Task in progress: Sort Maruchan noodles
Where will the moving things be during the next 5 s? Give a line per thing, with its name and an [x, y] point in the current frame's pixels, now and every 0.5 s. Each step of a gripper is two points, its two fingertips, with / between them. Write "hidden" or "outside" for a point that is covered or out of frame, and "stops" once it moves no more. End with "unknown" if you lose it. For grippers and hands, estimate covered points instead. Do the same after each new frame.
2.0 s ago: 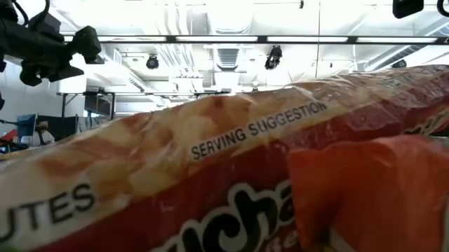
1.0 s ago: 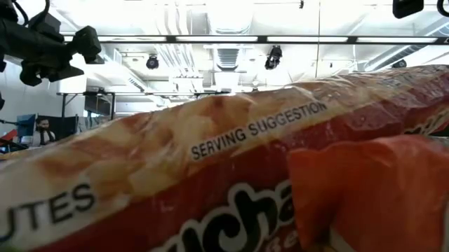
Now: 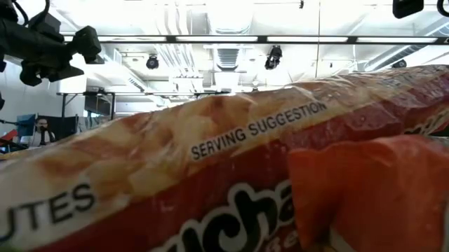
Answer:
robot's left gripper: [86, 71]/[104, 62] [86, 71]/[104, 62] [86, 71]/[104, 62] [86, 71]/[104, 62] [86, 71]/[104, 62] [86, 71]/[104, 62] [86, 71]/[104, 61] [88, 72]/[105, 61] [88, 72]/[105, 61] [97, 67]/[112, 53] [127, 86]/[135, 67]
robot's right gripper: outside outside outside outside outside outside [341, 3]/[338, 9] outside outside outside [351, 39]/[350, 48]

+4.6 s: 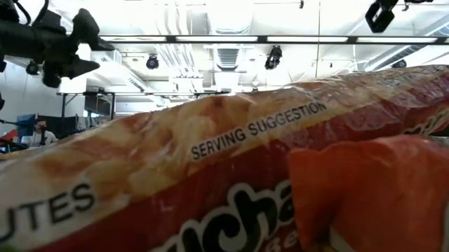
robot's left gripper: [104, 64]/[116, 48] [129, 88]/[138, 69] [155, 78]/[169, 63] [173, 81]/[189, 69] [203, 80]/[219, 67] [213, 63]/[230, 50] [209, 53]/[227, 41] stops
robot's right gripper: [342, 2]/[340, 7] [355, 46]/[355, 57] [411, 93]/[414, 98] [420, 106]/[426, 113] [431, 121]/[432, 125] [434, 128]/[435, 132] [433, 136]/[434, 141] [435, 145]/[436, 147] [433, 139]/[433, 140] [399, 112]/[399, 112] [392, 101]/[392, 102]

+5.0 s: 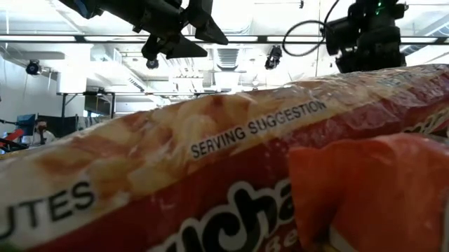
robot's left gripper: [208, 53]/[226, 42] [243, 59]/[260, 43] [287, 84]/[303, 66] [311, 69]/[324, 45] [313, 62]/[323, 48] [302, 94]/[310, 85] [339, 128]/[350, 122] [323, 144]/[335, 140] [322, 149]/[334, 146] [322, 152]/[332, 150] [325, 155]/[333, 154]
robot's right gripper: [392, 101]/[392, 102] [424, 108]/[430, 115] [423, 109]/[432, 117] [420, 113]/[428, 120] [417, 117]/[424, 122] [430, 137]/[442, 141] [405, 148]/[414, 154] [401, 144]/[408, 151] [417, 142]/[435, 145] [398, 158]/[416, 161] [375, 155]/[389, 163]

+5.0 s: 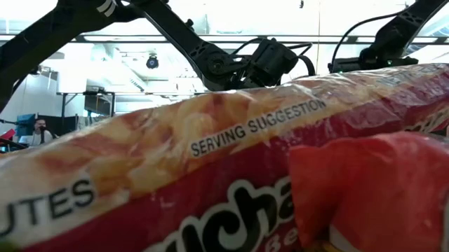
robot's left gripper: [325, 155]/[333, 154] [324, 156]/[333, 155] [337, 144]/[345, 141] [340, 122]/[347, 118] [332, 93]/[339, 89] [317, 86]/[323, 83] [314, 89]/[320, 86] [316, 93]/[323, 90] stops
robot's right gripper: [375, 155]/[389, 163] [370, 146]/[375, 150] [385, 144]/[385, 144] [371, 116]/[371, 116] [355, 97]/[355, 97] [347, 83]/[347, 83] [345, 89]/[345, 89] [343, 98]/[343, 98] [341, 112]/[341, 112] [342, 122]/[342, 122] [342, 123]/[343, 122]

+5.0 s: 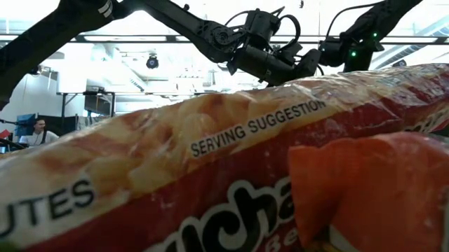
robot's left gripper: [317, 93]/[323, 90] [315, 98]/[322, 95] [317, 98]/[323, 95] [330, 96]/[337, 94] [331, 101]/[336, 101] [332, 117]/[340, 121] [332, 118]/[341, 123] [332, 115]/[339, 121] [334, 126]/[342, 131] [338, 146]/[343, 151] [339, 144]/[339, 145]
robot's right gripper: [342, 123]/[343, 122] [336, 105]/[340, 104] [359, 125]/[359, 125] [361, 141]/[361, 141] [363, 150]/[363, 150] [350, 143]/[350, 143] [331, 137]/[331, 137] [338, 117]/[338, 117] [343, 123]/[344, 123] [348, 124]/[348, 124] [349, 127]/[349, 127]

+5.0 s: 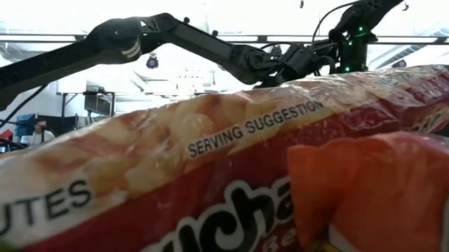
robot's left gripper: [339, 144]/[339, 145] [337, 145]/[337, 145] [340, 145]/[340, 145] [341, 128]/[341, 128] [335, 129]/[336, 130] [336, 126]/[340, 129] [332, 112]/[338, 114] [341, 105]/[347, 103] [279, 123]/[282, 123] [221, 101]/[223, 100] [137, 115]/[142, 111]
robot's right gripper: [349, 127]/[349, 127] [348, 139]/[348, 139] [344, 141]/[344, 141] [343, 132]/[343, 132] [345, 136]/[345, 136] [345, 132]/[345, 132] [348, 122]/[348, 122] [348, 113]/[348, 113] stops

